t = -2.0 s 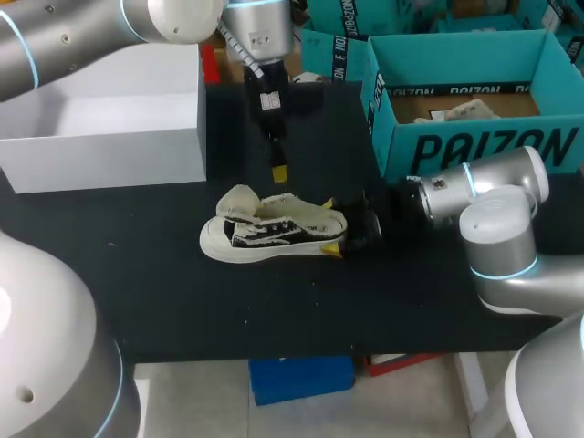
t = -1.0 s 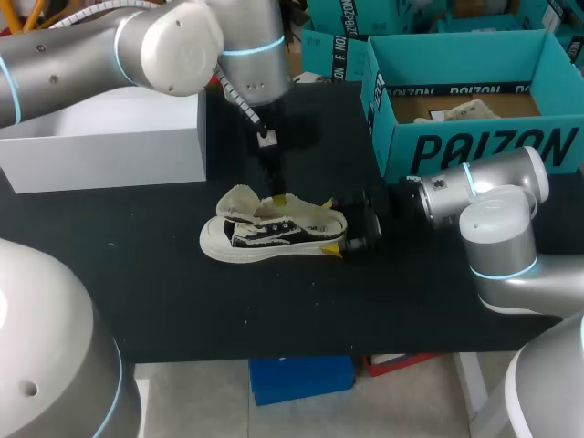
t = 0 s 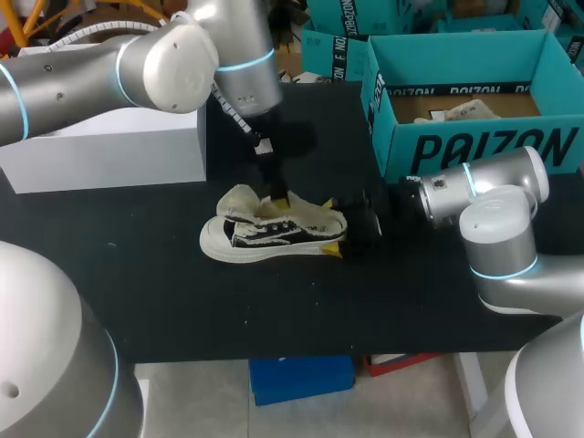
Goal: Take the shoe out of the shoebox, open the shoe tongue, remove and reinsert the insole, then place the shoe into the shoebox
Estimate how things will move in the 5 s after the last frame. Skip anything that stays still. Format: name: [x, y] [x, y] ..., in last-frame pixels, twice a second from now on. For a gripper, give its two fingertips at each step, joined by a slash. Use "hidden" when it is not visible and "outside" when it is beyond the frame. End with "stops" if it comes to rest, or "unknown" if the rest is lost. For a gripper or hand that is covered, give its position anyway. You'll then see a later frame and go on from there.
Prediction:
robot's left gripper: [289, 206]/[289, 206] [291, 222]/[291, 222] [287, 233]/[287, 233] [285, 238]/[285, 238] [286, 242]/[286, 242] [290, 246]/[290, 246] [289, 241]/[290, 246] [286, 239]/[287, 245] [278, 235]/[279, 244] [274, 233]/[275, 240] [278, 227]/[279, 234]

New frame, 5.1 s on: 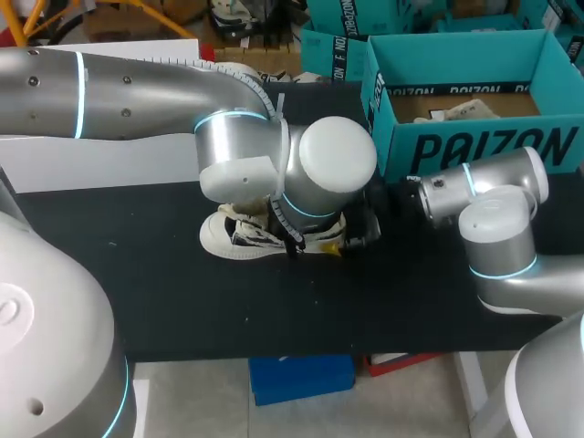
blue-backed insole: hidden hidden hidden [276, 231] [276, 230] [278, 229] [280, 227] [281, 224] stops
robot's left gripper: [277, 226]/[279, 232] [277, 230]/[277, 233] [278, 230]/[278, 231] [275, 227]/[276, 228] [277, 226]/[278, 227] [281, 224]/[282, 225] [291, 221]/[291, 221] [294, 211]/[294, 212] [294, 207]/[294, 207] [297, 203]/[297, 203] [296, 200]/[296, 201]

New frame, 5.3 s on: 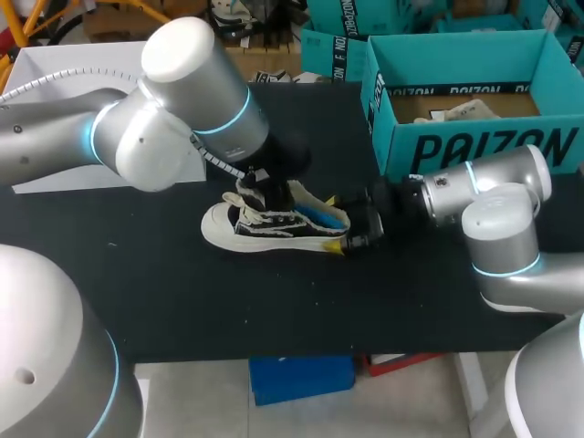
blue-backed insole: [281, 219] [286, 220] [292, 221] [294, 221] [295, 221] [298, 217] [312, 203] [325, 189] [347, 160] [339, 183] [337, 187]
robot's left gripper: [295, 199]/[295, 199] [290, 203]/[290, 203] [312, 192]/[312, 215] [330, 191]/[324, 231] [340, 197]/[330, 236] [344, 208]/[340, 223] [346, 208]/[346, 212] [364, 180]/[363, 184] [384, 134]/[382, 138] [364, 146]/[363, 150] [360, 150]/[358, 154]

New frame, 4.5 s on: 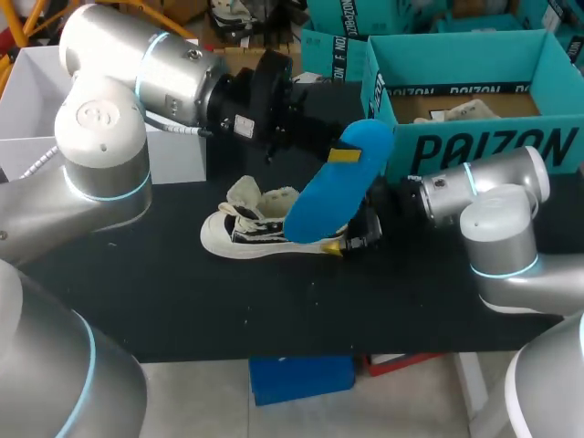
blue-backed insole: [339, 183] [337, 187] [328, 184] [318, 181] [312, 175] [305, 175] stops
robot's left gripper: [364, 146]/[363, 150] [360, 150]/[358, 154] [328, 129]/[326, 132] [302, 119]/[301, 121] [297, 112]/[296, 113] stops
robot's right gripper: [323, 248]/[319, 218] [323, 248]/[319, 218] [323, 248]/[319, 218] [323, 248]/[319, 218] [323, 248]/[319, 218] [323, 248]/[319, 218] [331, 248]/[325, 214] [349, 231]/[340, 200] [346, 223]/[340, 190] [344, 220]/[340, 186] [339, 220]/[337, 186]

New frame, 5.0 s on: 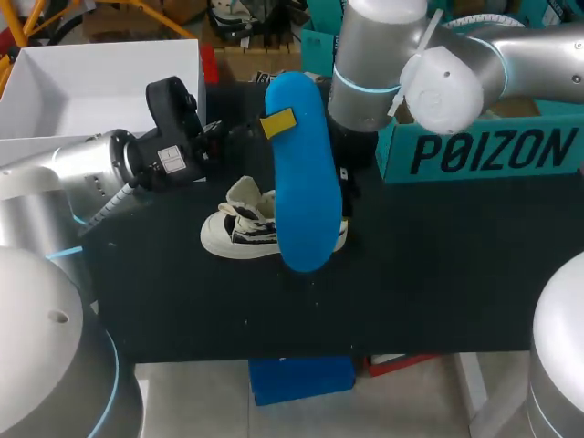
robot's right gripper: [339, 220]/[337, 186] [333, 222]/[332, 188] [328, 221]/[327, 187] [337, 223]/[335, 188] [347, 230]/[347, 194] [350, 237]/[352, 202] [347, 241]/[349, 206] [339, 247]/[343, 213] [332, 249]/[335, 215] [328, 249]/[330, 215] [339, 240]/[336, 205]

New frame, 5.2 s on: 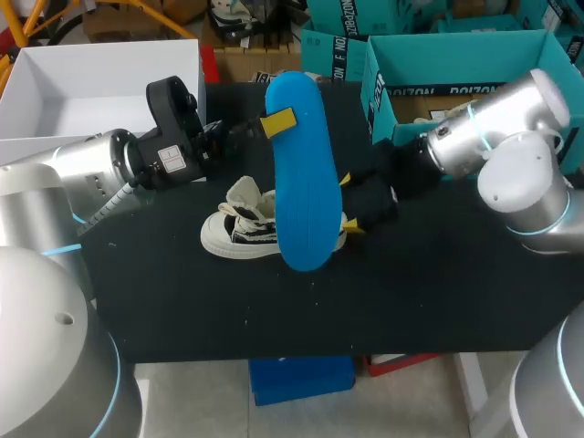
black and white canvas sneaker: [272, 225] [272, 225] [272, 225] [272, 225] [272, 225] [273, 225] [275, 225] [278, 217] [285, 194] [289, 169] [294, 143]
robot's right gripper: [344, 228]/[340, 195] [341, 212]/[335, 180] [320, 209]/[313, 177] [298, 221]/[291, 190] [295, 229]/[289, 199] [292, 223]/[290, 211] [292, 218]/[292, 217] [292, 210]/[292, 208] [303, 183]/[303, 182] [309, 160]/[310, 159] [319, 162]/[321, 161]

